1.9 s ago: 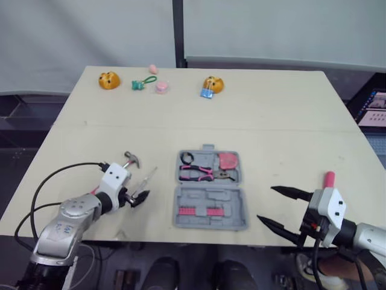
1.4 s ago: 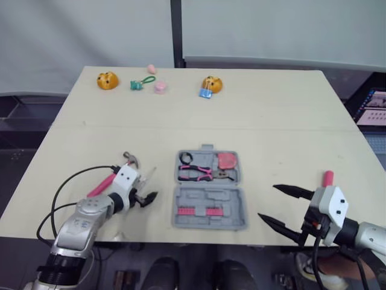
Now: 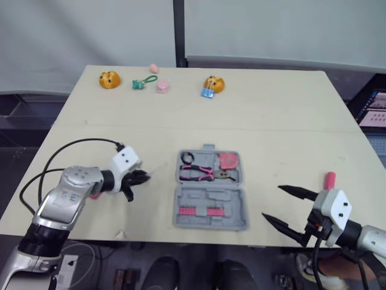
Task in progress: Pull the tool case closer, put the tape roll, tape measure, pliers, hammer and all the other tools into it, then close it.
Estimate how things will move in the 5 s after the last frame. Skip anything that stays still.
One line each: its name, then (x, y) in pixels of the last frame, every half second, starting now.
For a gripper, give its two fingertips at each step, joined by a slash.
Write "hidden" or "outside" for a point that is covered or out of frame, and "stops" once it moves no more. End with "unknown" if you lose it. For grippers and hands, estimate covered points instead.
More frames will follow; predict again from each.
clear tester screwdriver: (148, 174) (175, 183) (188, 186) (197, 188) (203, 189) (205, 190) (206, 190) (206, 189) stops
left gripper: (151, 177)/(148, 173) (176, 185)/(175, 179) (188, 188)/(187, 183) (197, 190)/(196, 186) (203, 192)/(202, 187) (204, 192)/(204, 188) (206, 193)/(205, 188) (203, 191)/(202, 186) (203, 188)/(204, 183) (205, 187)/(206, 182) (206, 188)/(207, 183)
right gripper: (262, 213)/(277, 187) (272, 228)/(288, 201) (274, 232)/(290, 204) stops

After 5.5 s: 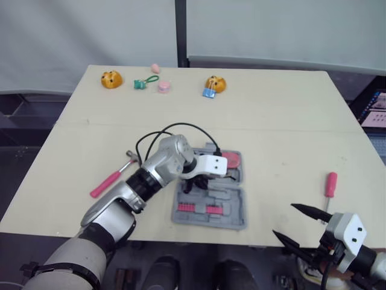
left gripper: (207, 189)/(207, 184) (203, 198)/(214, 177) (206, 183)/(205, 174) (204, 185)/(203, 182) (207, 186)/(206, 183) (208, 190)/(206, 187) (210, 194)/(209, 191) (210, 190)/(208, 187) (206, 187)/(204, 184) (206, 187)/(205, 184) (212, 186)/(210, 184)

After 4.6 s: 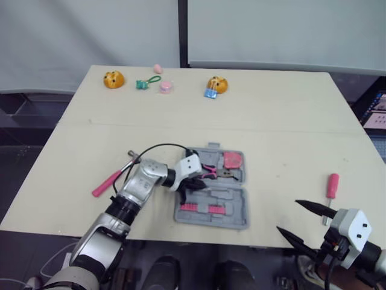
left gripper: (207, 187)/(205, 184) (213, 186)/(212, 184) (211, 188)/(209, 185) (211, 188)/(209, 186) (211, 188)/(209, 186) (210, 189)/(209, 187) (207, 188)/(206, 186) (170, 211)/(163, 196) (139, 224)/(127, 200) (131, 203)/(118, 181) (124, 182)/(109, 162)
right gripper: (276, 227)/(295, 201) (276, 227)/(295, 201) (276, 227)/(294, 201) (276, 227)/(294, 201) (276, 227)/(294, 201) (276, 225)/(294, 199) (276, 221)/(294, 195) (268, 231)/(285, 205) (261, 237)/(276, 211) (255, 230)/(269, 202) (250, 223)/(262, 193)

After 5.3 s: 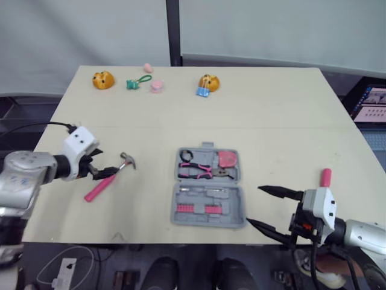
pink-handled hammer: (111, 177) (111, 177) (111, 177) (112, 177) (118, 174) (128, 169) (137, 164) (155, 168) (177, 178) (199, 188) (208, 194)
left gripper: (119, 170)/(103, 151) (128, 177)/(114, 161) (134, 175)/(120, 160) (134, 169)/(124, 160) (139, 166)/(133, 160) (150, 165)/(146, 159) (161, 164)/(159, 158) (179, 170)/(177, 164) (200, 181)/(199, 176) (221, 192)/(221, 187) (230, 199)/(230, 193)
right gripper: (246, 218)/(258, 187) (255, 221)/(269, 191) (257, 221)/(271, 192) (258, 219)/(272, 190) (260, 219)/(275, 190) (263, 221)/(278, 192) (266, 222)/(282, 193) (269, 224)/(284, 195) (271, 227)/(287, 199) (273, 231)/(289, 202) (276, 237)/(293, 208)

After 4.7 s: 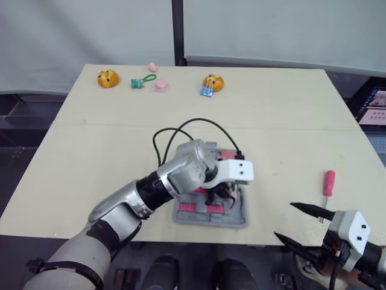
pink-handled hammer: (208, 192) (208, 195) (210, 197) (212, 198) stops
left gripper: (230, 197)/(230, 192) (231, 200)/(231, 195) (234, 202)/(234, 196) (236, 205)/(237, 196) (233, 206)/(234, 193) (226, 201)/(226, 192) (218, 195)/(217, 190) (214, 193)/(212, 190) (214, 197)/(212, 194) stops
right gripper: (274, 232)/(290, 204) (278, 240)/(294, 211) (279, 243)/(296, 214) (279, 243)/(296, 214) (279, 240)/(296, 211) (278, 236)/(296, 208) (277, 232)/(295, 204) (277, 231)/(295, 203) (279, 232)/(297, 204) stops

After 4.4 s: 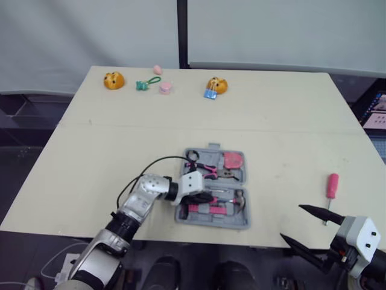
left gripper: (214, 199)/(212, 196) (215, 199)/(213, 197) (216, 199)/(214, 197) (217, 199)/(215, 197) (218, 200)/(215, 198) (216, 201)/(214, 199) (186, 192)/(184, 189) (163, 198)/(162, 186) (158, 216)/(156, 192) (155, 230)/(152, 196) (158, 229)/(154, 194)
right gripper: (280, 233)/(299, 205) (280, 232)/(299, 205) (281, 231)/(299, 204) (281, 230)/(300, 203) (282, 231)/(301, 204) (282, 230)/(302, 203) (276, 227)/(295, 201) (276, 225)/(296, 201) (282, 224)/(305, 205) (290, 220)/(316, 206) (304, 204)/(335, 199)

